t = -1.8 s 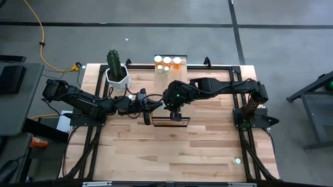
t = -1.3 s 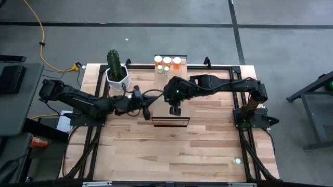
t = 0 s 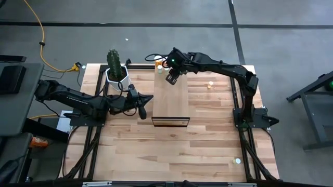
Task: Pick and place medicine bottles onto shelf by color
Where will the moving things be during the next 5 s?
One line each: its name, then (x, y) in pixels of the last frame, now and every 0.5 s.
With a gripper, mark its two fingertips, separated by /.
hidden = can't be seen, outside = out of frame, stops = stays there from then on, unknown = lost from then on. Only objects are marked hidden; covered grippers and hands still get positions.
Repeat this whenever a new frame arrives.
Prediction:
robot's left gripper: (153, 96)/(153, 96) (153, 96)/(153, 96) (153, 96)/(153, 96) (153, 96)/(153, 96) (153, 97)/(153, 97) (144, 99)/(144, 99) (140, 101)/(140, 101) stops
robot's right gripper: (170, 73)/(172, 70) (170, 72)/(173, 69) (170, 73)/(173, 69) (171, 71)/(174, 67) (172, 69)/(175, 64) (190, 95)/(192, 90) (192, 106)/(193, 100) (192, 105)/(193, 99) (195, 91)/(199, 86) (210, 79)/(215, 76) (210, 80)/(218, 79)

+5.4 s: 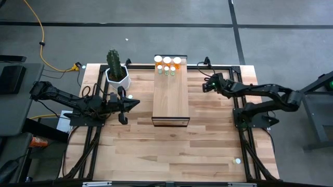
robot's right gripper: (207, 83)/(215, 82) (208, 84)/(213, 83) (208, 83)/(210, 82) (195, 82)/(198, 79) (175, 81)/(177, 78) (171, 77)/(174, 75) (171, 78)/(174, 75) (171, 78)/(173, 75) (170, 78)/(174, 74) (172, 77)/(177, 71) (194, 95)/(198, 88)

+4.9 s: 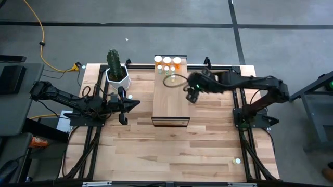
small yellow medicine bottle: (131, 98) (131, 98) (131, 98) (131, 98) (131, 98) hidden hidden hidden hidden (142, 79) hidden
robot's left gripper: (140, 102)/(140, 102) (140, 101)/(140, 101) (140, 101)/(140, 101) (136, 93)/(139, 98) (129, 95)/(136, 100) (127, 94)/(134, 98) (129, 95)/(136, 99) (130, 96)/(134, 98) (133, 94)/(136, 96) (143, 76)/(146, 78) (162, 78)/(164, 82)
robot's right gripper: (187, 88)/(191, 81) (196, 117)/(198, 110) (192, 114)/(192, 105) stops

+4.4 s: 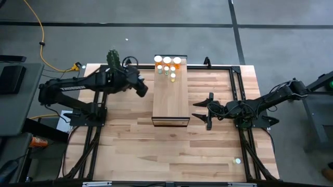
small yellow medicine bottle: (142, 79) hidden hidden hidden hidden hidden hidden (167, 78) stops
robot's left gripper: (141, 77)/(144, 79) (160, 78)/(162, 81) (167, 77)/(169, 80) (166, 73)/(168, 77) (166, 75)/(168, 78) (166, 74)/(169, 78) (165, 71)/(169, 78) (162, 69)/(167, 76) (149, 103)/(151, 112) (144, 105)/(146, 115) (144, 106)/(146, 115)

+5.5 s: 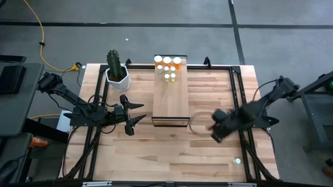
robot's right gripper: (212, 131)/(216, 125) (232, 156)/(238, 150) (238, 160)/(245, 155) (236, 162)/(242, 157) (236, 163)/(242, 157) (237, 164)/(242, 158) (242, 166)/(245, 159) (243, 163)/(245, 155) (241, 168)/(245, 161) (239, 170)/(244, 163) (236, 167)/(242, 162)

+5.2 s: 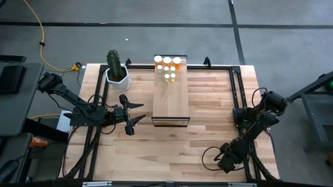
robot's left gripper: (144, 105)/(146, 115) (144, 105)/(146, 115) (144, 105)/(146, 115) (144, 105)/(146, 115) (144, 105)/(146, 115) (144, 104)/(146, 114) (145, 109)/(147, 118) (147, 114)/(146, 124) (149, 109)/(149, 119) (155, 108)/(156, 121) (162, 108)/(163, 121)
robot's right gripper: (235, 168)/(241, 163) (231, 166)/(237, 161) (231, 165)/(236, 160) (232, 164)/(235, 161) (233, 163)/(235, 161) (231, 163)/(233, 161) (218, 163)/(219, 160) (196, 130)/(196, 127) (170, 113)/(170, 110) (163, 115)/(163, 111) (163, 116)/(163, 112)

